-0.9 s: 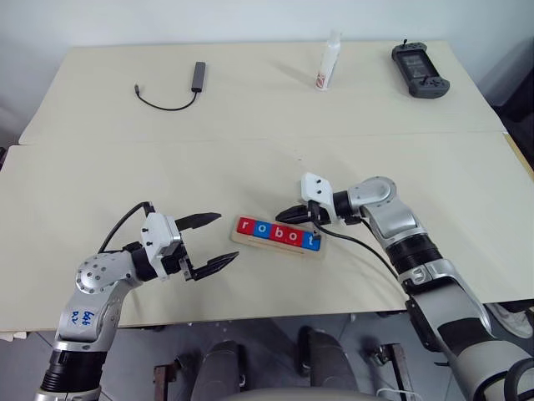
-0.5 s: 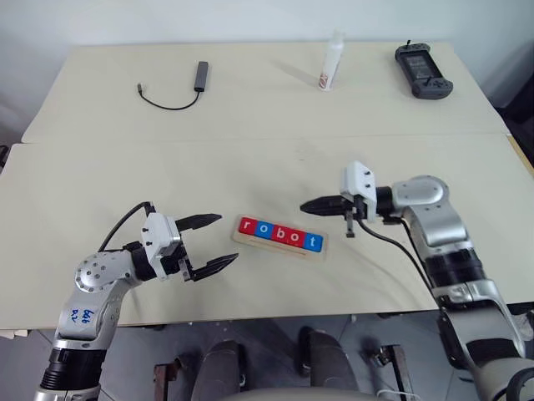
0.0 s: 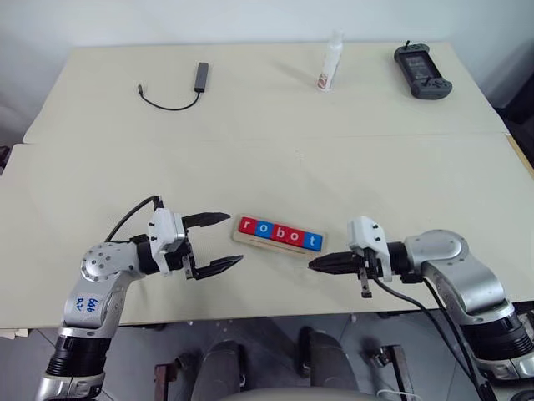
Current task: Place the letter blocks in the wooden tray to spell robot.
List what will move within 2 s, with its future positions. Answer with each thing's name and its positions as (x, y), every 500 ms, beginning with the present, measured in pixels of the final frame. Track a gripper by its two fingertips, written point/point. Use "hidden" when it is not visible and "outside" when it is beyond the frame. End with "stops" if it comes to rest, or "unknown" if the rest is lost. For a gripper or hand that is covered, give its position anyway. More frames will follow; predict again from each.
left gripper: (231, 216)/(244, 256) (232, 216)/(244, 256) (226, 217)/(239, 256) (201, 221)/(213, 259) (183, 214)/(198, 251)
right gripper: (308, 264)/(308, 267) (314, 252)/(314, 255) (326, 241)/(325, 247) (363, 222)/(359, 246) (384, 200)/(375, 239)

